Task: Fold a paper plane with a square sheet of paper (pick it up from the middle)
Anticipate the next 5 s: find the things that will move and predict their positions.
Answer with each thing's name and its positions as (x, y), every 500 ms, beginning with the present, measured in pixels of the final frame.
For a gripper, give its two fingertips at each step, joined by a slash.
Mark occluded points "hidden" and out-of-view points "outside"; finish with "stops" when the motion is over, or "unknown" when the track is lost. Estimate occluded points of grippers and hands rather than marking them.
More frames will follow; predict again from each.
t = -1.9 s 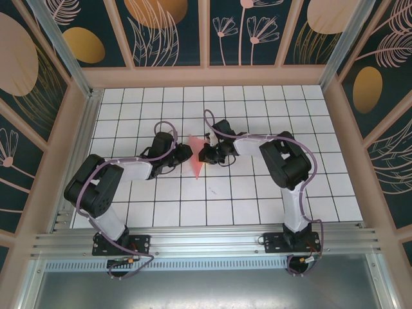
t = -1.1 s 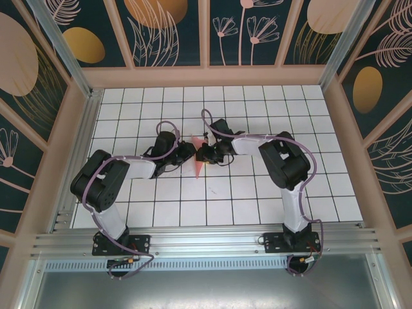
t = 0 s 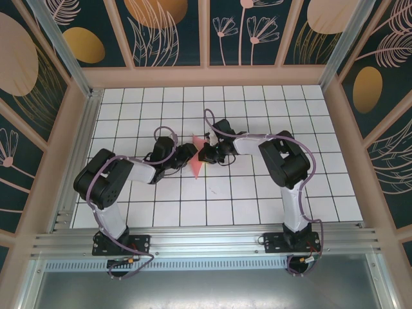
robot's left gripper: (193, 155)/(197, 150) (188, 160)/(196, 155) (185, 162)/(194, 157) (190, 166)/(196, 162) (185, 164)/(191, 160) (190, 165)/(194, 162) (193, 165)/(194, 165) (192, 167)/(194, 166) (193, 170)/(194, 170) (192, 169)/(192, 169) (196, 168)/(196, 168)
robot's right gripper: (199, 161)/(200, 161) (199, 161)/(200, 161) (199, 161)/(200, 161) (199, 161)/(200, 161) (200, 161)/(200, 161) (200, 161)/(200, 161) (200, 161)/(200, 161) (200, 161)/(200, 161) (200, 160)/(200, 160) (210, 148)/(214, 152) (208, 142)/(216, 149)

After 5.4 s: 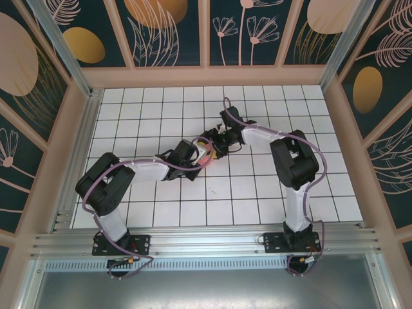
robot's left gripper: (196, 168)/(196, 168) (196, 167)/(196, 167) (195, 166)/(196, 167) (195, 166)/(195, 166) (193, 165)/(193, 165) (192, 164)/(193, 165) (189, 162)/(199, 166) (194, 164)/(202, 163) (201, 168)/(202, 168) (199, 170)/(199, 170) (199, 170)/(199, 170)
robot's right gripper: (199, 145)/(207, 154) (200, 149)/(206, 155) (200, 147)/(207, 154) (200, 144)/(207, 151) (201, 147)/(206, 152) (202, 149)/(203, 150) (205, 153)/(205, 153) (205, 151)/(205, 151) (205, 150)/(205, 150) (206, 149)/(206, 149) (208, 152)/(208, 152)

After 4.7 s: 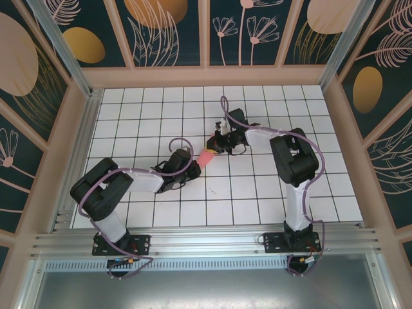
pink sheet of paper: (206, 157) (207, 148) (207, 146) (206, 146) (205, 146) (205, 149) stops
robot's left gripper: (199, 169)/(199, 169) (200, 170)/(200, 170) (201, 169)/(201, 169) (192, 153)/(196, 152) (198, 140)/(200, 140) (200, 142)/(200, 142) stops

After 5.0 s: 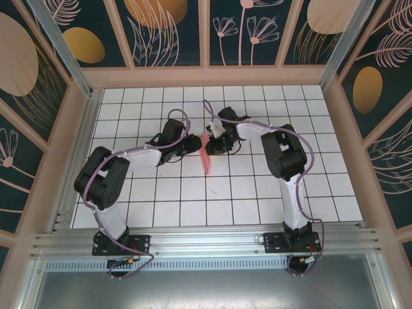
robot's left gripper: (198, 144)/(201, 143) (204, 161)/(207, 159) (204, 163)/(208, 160) (204, 164)/(208, 162) (203, 165)/(206, 164) (202, 166)/(205, 164) (202, 166)/(205, 164) (202, 166)/(205, 164) (202, 166)/(205, 164) (197, 161)/(204, 157) (188, 149)/(188, 148)

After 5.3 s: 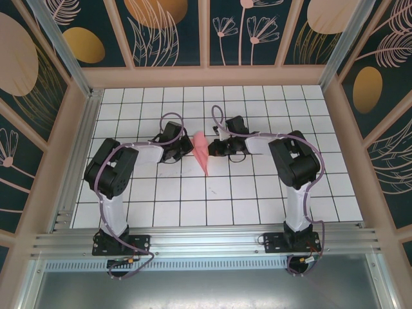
pink sheet of paper: (201, 150) (199, 147) (198, 148) (198, 150) (197, 151) (196, 151) (195, 151) (193, 151) (190, 151) stops
robot's left gripper: (190, 147)/(190, 147) (191, 147)/(191, 147) (191, 147)/(191, 147) (191, 146)/(191, 146) (183, 138)/(183, 138) (185, 142)/(185, 142) (186, 142)/(186, 142) (188, 142)/(188, 142) (178, 143)/(184, 141) (184, 165)/(190, 164) (187, 170)/(189, 169)
robot's right gripper: (208, 152)/(208, 152) (205, 147)/(205, 147) (204, 151)/(204, 151) (204, 151)/(204, 151) (204, 151)/(204, 151) (202, 152)/(202, 152) (199, 150)/(199, 150) (197, 148)/(197, 148) (197, 150)/(197, 150) (194, 150)/(194, 150) (194, 149)/(194, 149)

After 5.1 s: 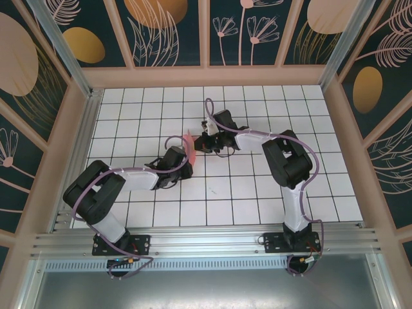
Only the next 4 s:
pink sheet of paper: (189, 150) (187, 149) (185, 149) (180, 148) (177, 151) (172, 155) (172, 156) (174, 158) (177, 160)
robot's left gripper: (188, 170)/(190, 170) (189, 170)/(189, 170) (188, 170)/(190, 170) (184, 164)/(195, 163) (169, 166)/(183, 161) (164, 164)/(177, 157) (162, 174)/(172, 164) (158, 172)/(167, 160) (159, 173)/(169, 161)
robot's right gripper: (193, 149)/(193, 149) (194, 148)/(194, 148) (195, 150)/(195, 150) (191, 150)/(198, 151) (191, 141)/(202, 143) (194, 138)/(206, 140) (185, 146)/(195, 146) (172, 148)/(178, 147) (174, 151)/(174, 151)

